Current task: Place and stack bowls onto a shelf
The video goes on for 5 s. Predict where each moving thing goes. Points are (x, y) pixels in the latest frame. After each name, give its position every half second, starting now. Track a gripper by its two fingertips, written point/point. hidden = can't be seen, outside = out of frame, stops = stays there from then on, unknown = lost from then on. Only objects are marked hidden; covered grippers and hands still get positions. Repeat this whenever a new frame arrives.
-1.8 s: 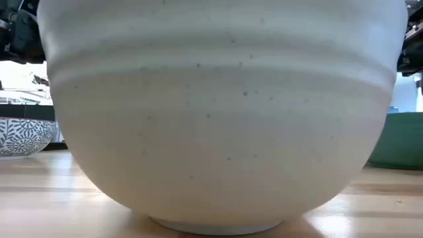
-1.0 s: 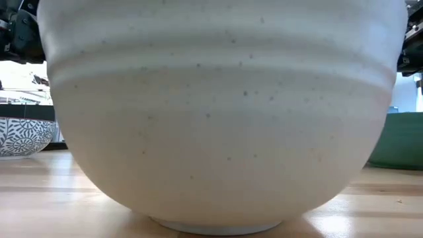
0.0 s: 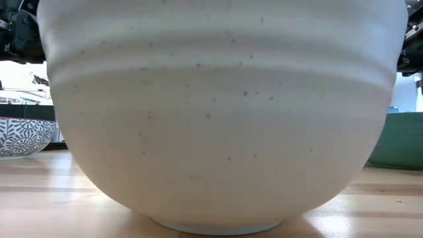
robot's left gripper: (74, 39)/(74, 39) (74, 39)/(74, 39) (74, 39)/(74, 39) (94, 50)/(94, 50) (104, 51)/(104, 51) (110, 58)/(110, 58) (113, 54)/(113, 47) (131, 45)/(132, 38) (158, 22)/(159, 13) (178, 31)/(184, 11) (183, 23)/(190, 3)
robot's right gripper: (336, 58)/(334, 60) (336, 58)/(334, 60) (336, 58)/(334, 60) (335, 57)/(333, 59) (339, 14)/(337, 16) (320, 55)/(319, 58) (308, 50)/(309, 53) (325, 55)/(327, 57) (364, 80)/(378, 86) (385, 96)/(401, 97) (374, 118)/(388, 116)

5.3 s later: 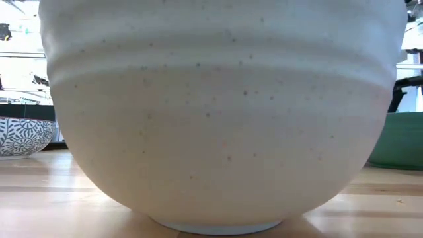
white speckled bowl: (222, 103) (222, 103) (222, 103) (222, 103) (222, 103) (222, 103) (222, 103) (222, 103) (222, 103) (216, 103) (185, 101)
robot's left gripper: (180, 29)/(187, 11) (178, 37)/(185, 22) (179, 43)/(187, 29) (179, 45)/(187, 29) (174, 43)/(182, 24) (162, 51)/(170, 34) (158, 53)/(168, 34) (137, 50)/(150, 8) (130, 93)/(144, 63) (143, 109)/(158, 87) (140, 121)/(145, 114)
robot's right gripper: (378, 128)/(392, 125) (380, 139)/(384, 138) (385, 100)/(386, 100) (309, 51)/(310, 52) (273, 73)/(274, 73) (269, 84)/(272, 85) (272, 60)/(280, 64) (290, 3)/(296, 11) outside outside outside

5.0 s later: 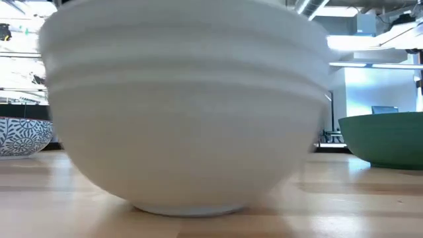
white speckled bowl: (185, 101) (215, 44) (264, 4) (267, 9) (270, 13) (271, 20) (264, 35) (257, 50) (256, 60) (258, 69) (259, 78)
robot's left gripper: (140, 121)/(145, 114) (187, 78)/(187, 78) (236, 7)/(236, 7) outside outside outside outside outside (206, 11)/(219, 1) (206, 15)/(219, 6) (204, 16)/(217, 6)
robot's right gripper: outside outside outside outside/(293, 8) (284, 21)/(284, 21) (272, 37)/(272, 38) (250, 32)/(250, 32) (261, 50)/(261, 50) (264, 71)/(264, 71) (264, 81)/(265, 82) (261, 61)/(268, 65)

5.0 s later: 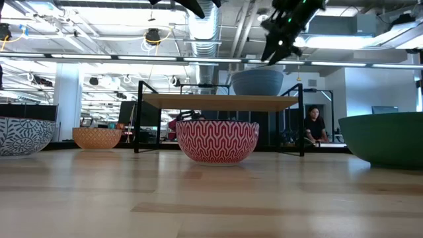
robot's left gripper: (204, 16)/(217, 6) (203, 17)/(216, 8) (201, 19)/(214, 9) (189, 16)/(203, 7) (177, 10)/(189, 1) (173, 2)/outside outside outside (177, 9)/outside (178, 30)/(185, 9) (176, 44)/(182, 27)
robot's right gripper: (261, 61)/(268, 65) (270, 74)/(275, 78) (271, 64)/(276, 68) (271, 59)/(275, 63) (295, 21)/(299, 27) (335, 14)/(339, 25) (411, 65)/(414, 68) (382, 77)/(385, 78) (367, 88)/(368, 91) (366, 109)/(365, 111) (369, 122)/(369, 124)

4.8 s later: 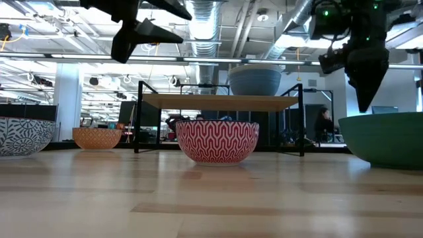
green bowl: (408, 140) (408, 140) (385, 140) (368, 139) (357, 127) (342, 97) (327, 67) (313, 48) (301, 46) (288, 42) (271, 33)
robot's left gripper: (181, 36)/(188, 17) (173, 47)/(179, 31) (173, 48)/(179, 32) (177, 57)/(184, 43) (177, 57)/(184, 43) (178, 50)/(185, 34) (182, 38)/(189, 21) (193, 13)/outside (205, 16)/outside (232, 17)/(247, 5) (236, 13)/(248, 1)
robot's right gripper: (363, 113)/(363, 114) (368, 131)/(369, 132) (361, 130)/(361, 130) (352, 137)/(355, 138) (348, 132)/(349, 132) (324, 94)/(325, 94) (322, 77)/(322, 77) (310, 53)/(310, 53) (297, 40)/(297, 40) (288, 41)/(288, 41) (282, 28)/(283, 28)

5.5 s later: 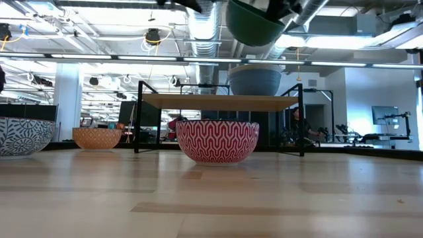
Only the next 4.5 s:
green bowl: (254, 23) (258, 49) (258, 63) (256, 69) (256, 72) (258, 70) stops
robot's left gripper: (200, 11)/(211, 3) (170, 35)/(181, 27) (178, 42)/(188, 32) (179, 46)/(188, 36) (165, 51)/(173, 44) (157, 55)/(165, 47) (164, 45)/(172, 36) (207, 18)/(214, 4) outside outside
robot's right gripper: (261, 27)/(262, 27) (266, 48)/(266, 48) (267, 67)/(268, 68) (261, 63)/(268, 67) (251, 50)/(256, 54) (249, 70)/(254, 73) (259, 41)/(263, 45) (289, 24)/(292, 30) (334, 13)/(335, 22) (364, 30)/(363, 41)

